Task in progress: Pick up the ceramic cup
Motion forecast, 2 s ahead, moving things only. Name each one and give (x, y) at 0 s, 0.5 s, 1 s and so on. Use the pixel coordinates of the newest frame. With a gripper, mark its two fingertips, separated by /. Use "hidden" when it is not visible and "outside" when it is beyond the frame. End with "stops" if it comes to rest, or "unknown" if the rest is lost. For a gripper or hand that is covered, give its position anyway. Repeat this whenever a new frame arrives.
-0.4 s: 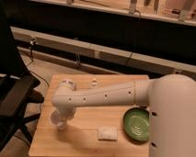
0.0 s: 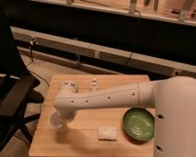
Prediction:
white ceramic cup: (59, 122) (59, 118) (59, 115) (59, 113) (59, 111)
robot gripper: (61, 125)/(66, 123) (62, 120)/(66, 119) (62, 117)/(66, 116) (61, 114)/(66, 114) (61, 113)/(66, 113)

